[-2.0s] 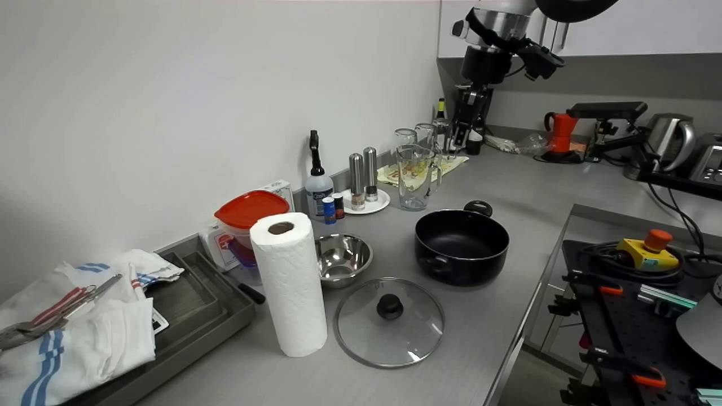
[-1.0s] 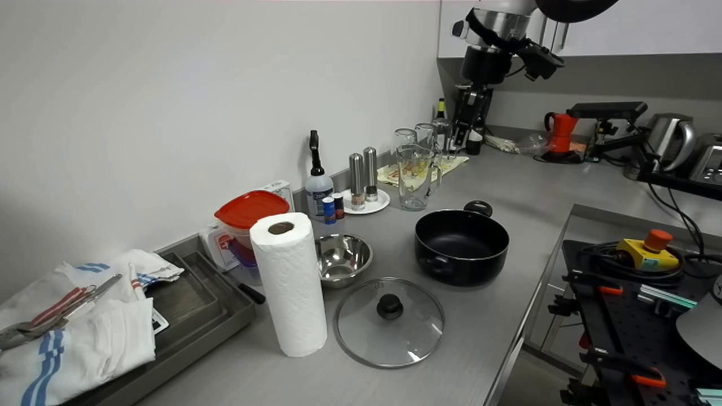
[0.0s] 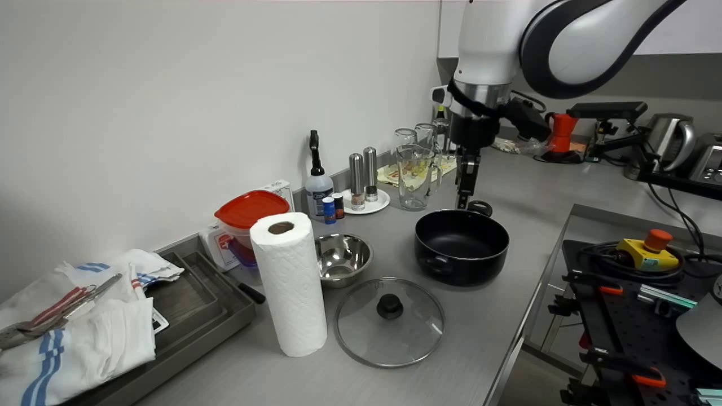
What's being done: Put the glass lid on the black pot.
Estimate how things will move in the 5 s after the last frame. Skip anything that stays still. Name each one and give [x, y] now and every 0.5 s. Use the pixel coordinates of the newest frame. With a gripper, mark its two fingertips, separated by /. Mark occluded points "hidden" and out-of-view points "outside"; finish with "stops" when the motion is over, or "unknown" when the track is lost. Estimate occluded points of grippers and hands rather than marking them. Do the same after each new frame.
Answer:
glass lid: [389, 321] [389, 321] [389, 321] [389, 321] [389, 321] [389, 321] [390, 321] [391, 321] [397, 326] [409, 345] [421, 358]
gripper: [458, 185]/[459, 208] [427, 213]/[428, 239] [407, 236]/[406, 263] [402, 261]/[402, 289] [398, 278]/[399, 307] [394, 285]/[397, 314] [392, 291]/[395, 312] [392, 294]/[395, 309] [398, 299]/[401, 315] [407, 316]/[413, 333] [417, 331]/[428, 351]

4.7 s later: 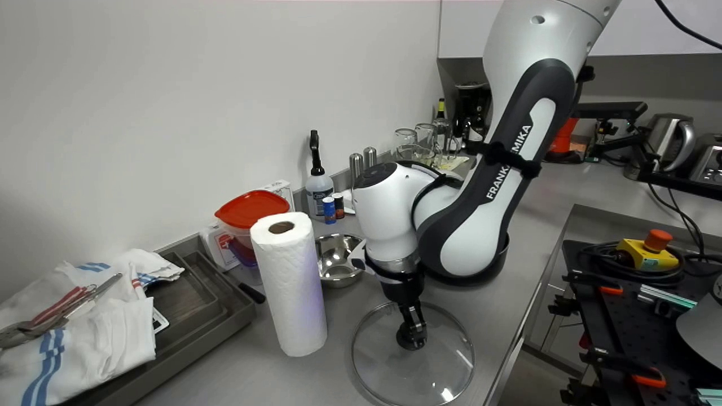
glass lid: [412, 352] [426, 361] [442, 348] [450, 317] [447, 274] [451, 243] [455, 228] [458, 218] [459, 213] [458, 217] [458, 224]
gripper: [410, 323]/[418, 341] [421, 331]/[432, 351] [435, 316]/[448, 337] [446, 285]/[460, 306] [444, 244]/[454, 262] [451, 218]/[456, 231] [462, 202]/[465, 213] [466, 196]/[467, 206] [463, 194]/[463, 203] [461, 200]/[462, 209] [460, 207]/[461, 216]

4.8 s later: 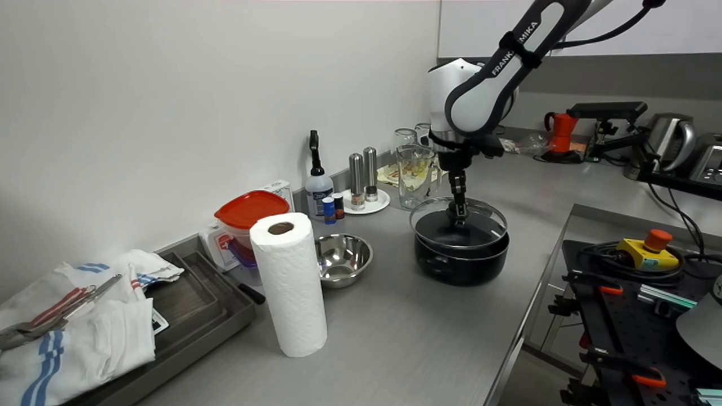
glass lid: [458, 222] [459, 226] [459, 228] [458, 229] [458, 229] [461, 230] [466, 231] stops
gripper: [460, 204]/[461, 213] [461, 209]/[462, 218] [460, 212]/[462, 220] [459, 212]/[461, 221] [459, 212]/[461, 221] [463, 215]/[466, 224] [468, 215]/[472, 224] [470, 215]/[473, 224] [468, 209]/[474, 225] [469, 206]/[476, 224] [473, 207]/[480, 225]

